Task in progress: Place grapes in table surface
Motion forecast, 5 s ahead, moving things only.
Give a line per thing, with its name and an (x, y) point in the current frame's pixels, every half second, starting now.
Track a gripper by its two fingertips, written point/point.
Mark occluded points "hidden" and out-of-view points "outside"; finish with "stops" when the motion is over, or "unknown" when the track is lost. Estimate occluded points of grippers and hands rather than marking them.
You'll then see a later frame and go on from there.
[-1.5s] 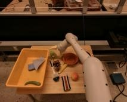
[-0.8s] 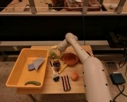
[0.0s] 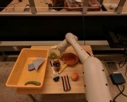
robot's right gripper: (59, 56)/(50, 50) (59, 56)/(50, 50) (59, 56)/(50, 50) (62, 53)/(51, 48) (64, 52)/(52, 47) (64, 58)/(52, 54) (64, 61)/(52, 57) (64, 62)/(52, 58) (64, 62)/(51, 58) (63, 63)/(50, 60) (64, 64)/(51, 62)

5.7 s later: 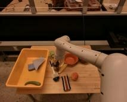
bunch of dark red grapes: (56, 64) (56, 64) (56, 63) (58, 60) (64, 54) (76, 63) (86, 71) (86, 76) (87, 78) (86, 79) (86, 81)
robot's right gripper: (59, 65)/(55, 64) (58, 64)/(57, 64) (56, 62)/(55, 62) (57, 56)/(56, 56) (66, 52)/(65, 52) (80, 58)/(79, 57) (87, 68)/(86, 68) (87, 75)/(87, 74) (91, 78)/(86, 72) (94, 81)/(84, 68) (95, 81)/(84, 68)

